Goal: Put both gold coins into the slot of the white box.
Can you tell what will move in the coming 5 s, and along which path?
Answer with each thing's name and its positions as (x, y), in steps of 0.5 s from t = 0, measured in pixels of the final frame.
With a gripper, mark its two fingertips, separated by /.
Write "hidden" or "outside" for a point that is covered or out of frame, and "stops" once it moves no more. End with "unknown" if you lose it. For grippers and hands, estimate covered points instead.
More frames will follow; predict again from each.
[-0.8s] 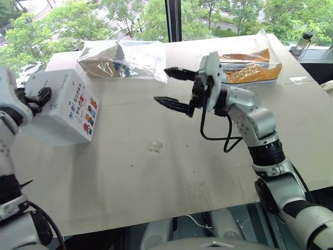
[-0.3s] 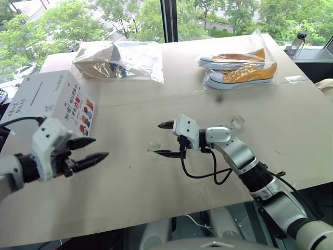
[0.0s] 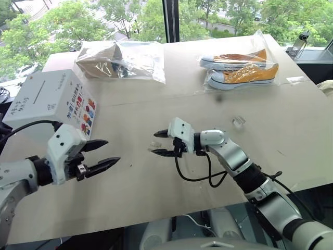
gold coin: (156, 144) (156, 144) (138, 120) (151, 89) (150, 76) (146, 76) (137, 73) (68, 70) (34, 78) (32, 94) hidden
left gripper: (108, 142)/(120, 158) (111, 140)/(123, 157) (117, 105)/(131, 115) (132, 86)/(138, 87) (141, 77)/(143, 75) (143, 77)/(145, 75) (134, 73)/(136, 72) (67, 69)/(69, 69) (33, 77)/(36, 78) (31, 94)/(34, 95) (33, 96)/(37, 97)
right gripper: (153, 134)/(150, 151) (155, 141)/(153, 144) (139, 117)/(136, 121) (152, 86)/(152, 89) (151, 74)/(152, 77) (146, 74)/(147, 77) (145, 81)/(143, 70) (147, 73)/(143, 92) (143, 75)/(141, 103) stops

